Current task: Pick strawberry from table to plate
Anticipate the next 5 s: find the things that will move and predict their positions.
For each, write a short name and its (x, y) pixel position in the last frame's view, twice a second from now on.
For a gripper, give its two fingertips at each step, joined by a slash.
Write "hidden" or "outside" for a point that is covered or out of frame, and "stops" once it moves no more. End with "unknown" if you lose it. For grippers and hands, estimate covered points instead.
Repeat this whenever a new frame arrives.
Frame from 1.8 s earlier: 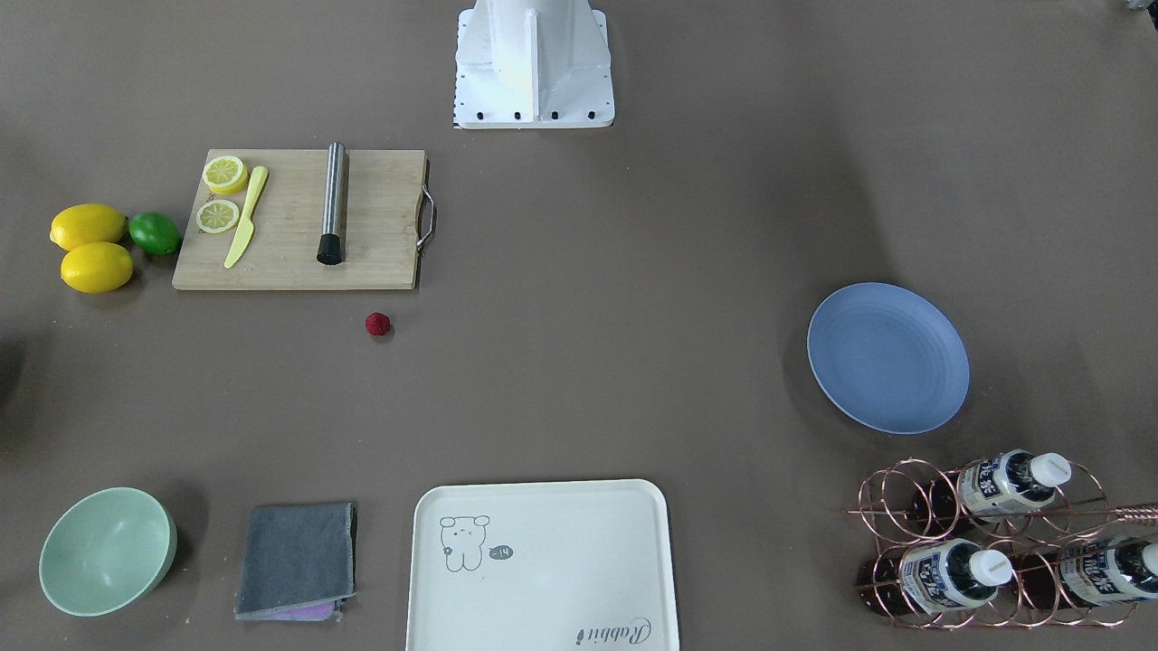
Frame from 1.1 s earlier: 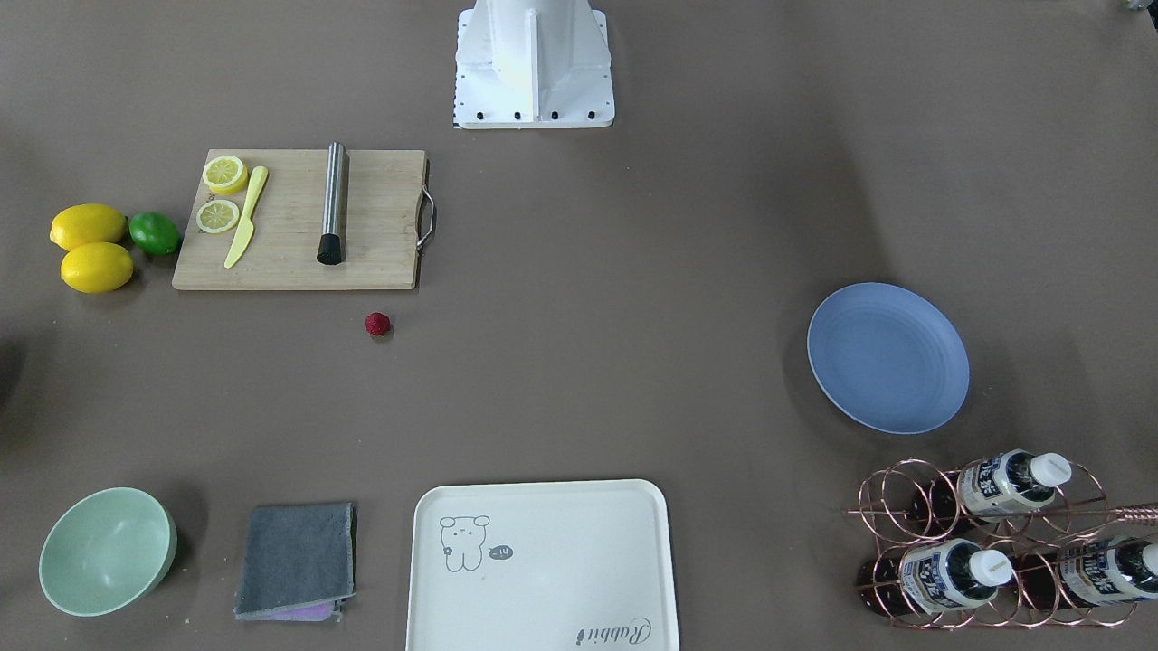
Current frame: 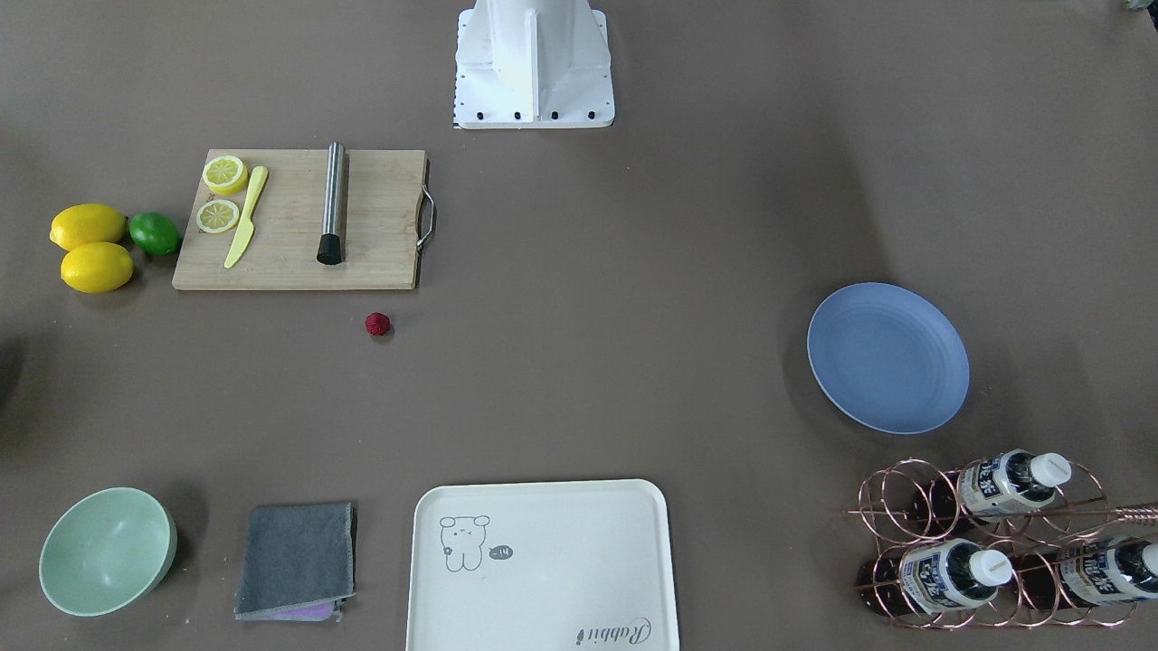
blue plate: (888, 358) (888, 358) (888, 358) (888, 358) (888, 358) (888, 358) (888, 358) (886, 358) (843, 365) (779, 365) (685, 354)
robot's left gripper: outside outside outside outside (1121, 313)/(1065, 304) (1019, 366)/(965, 359) (985, 374)/(936, 368) (968, 375)/(934, 370) (933, 372)/(931, 371) (841, 353)/(839, 353) (701, 352)/(699, 352)

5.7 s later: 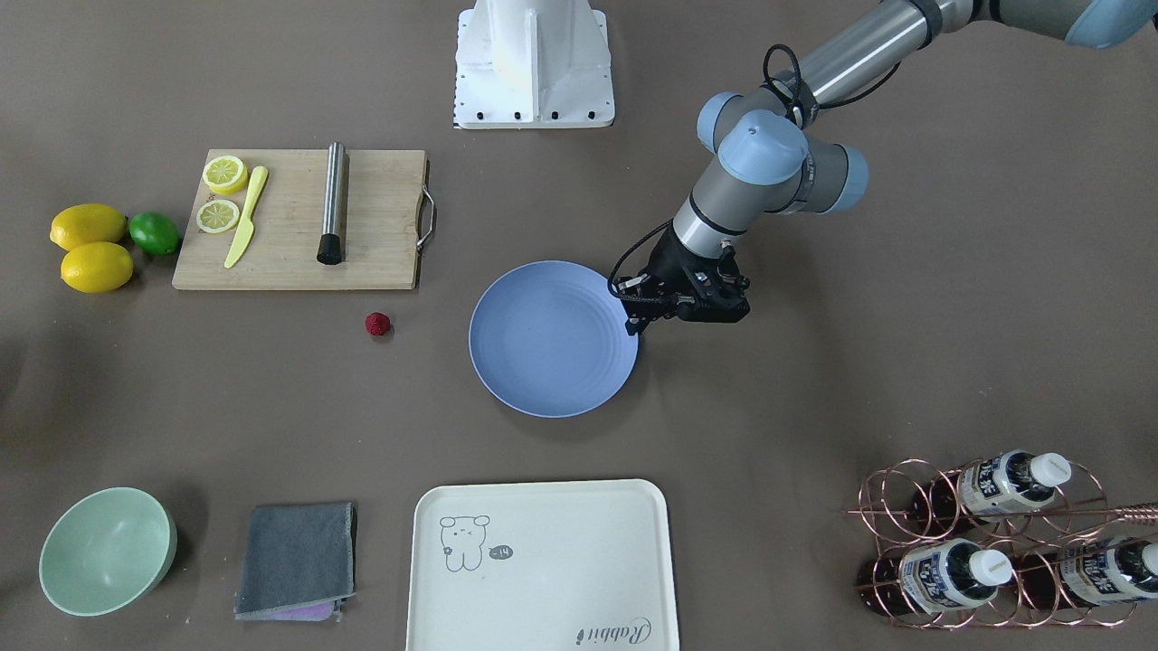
red strawberry: (376, 324) (376, 324) (376, 324) (376, 324) (376, 324) (376, 324) (376, 324) (391, 322) (456, 320) (509, 330) (536, 347)
robot's left gripper: (636, 331)/(634, 331) (648, 331)/(622, 330) (774, 341)/(716, 334) (985, 343)/(923, 331) (1087, 329)/(1022, 316) (1096, 326)/(1031, 313) (1099, 325)/(1034, 313) (1102, 325)/(1037, 313) (1107, 320)/(1042, 308) (1125, 310)/(1061, 299) (1131, 305)/(1067, 294)
robot's right gripper: outside outside (42, 309)/outside (238, 315)/(164, 333) (363, 313)/(296, 320) (407, 327)/(345, 329) (406, 329)/(362, 331) (409, 323)/(386, 325) (473, 311)/(449, 312) (534, 341)/(510, 342) (555, 351)/(532, 353)

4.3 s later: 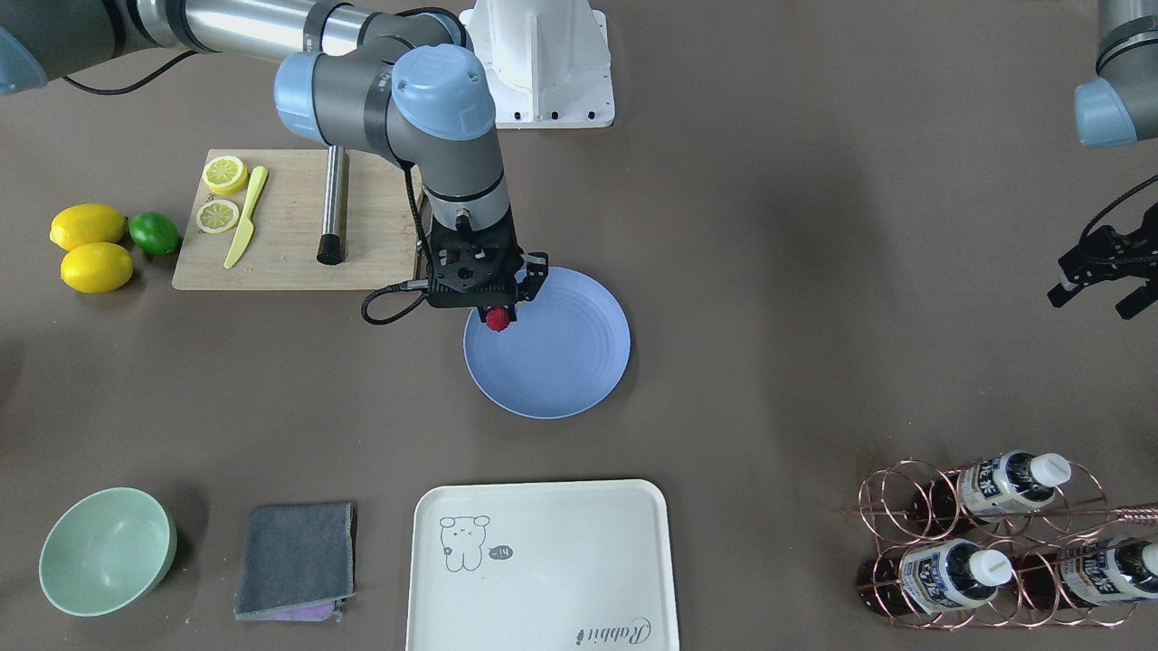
red strawberry: (496, 318) (530, 348) (541, 339) stops
robot's left gripper: (1119, 313)/(1055, 302) (1129, 306)/(1065, 295) (1133, 305)/(1069, 294) (1134, 305)/(1070, 294) (1134, 305)/(1070, 295) outside/(1103, 297) outside outside stops
robot's right gripper: (515, 323)/(490, 324) (549, 356)/(525, 358) (560, 342)/(537, 345) (560, 339)/(536, 342) (577, 334)/(516, 341) (520, 387)/(450, 391) (363, 437)/(285, 448) (113, 424)/(28, 440) outside outside outside

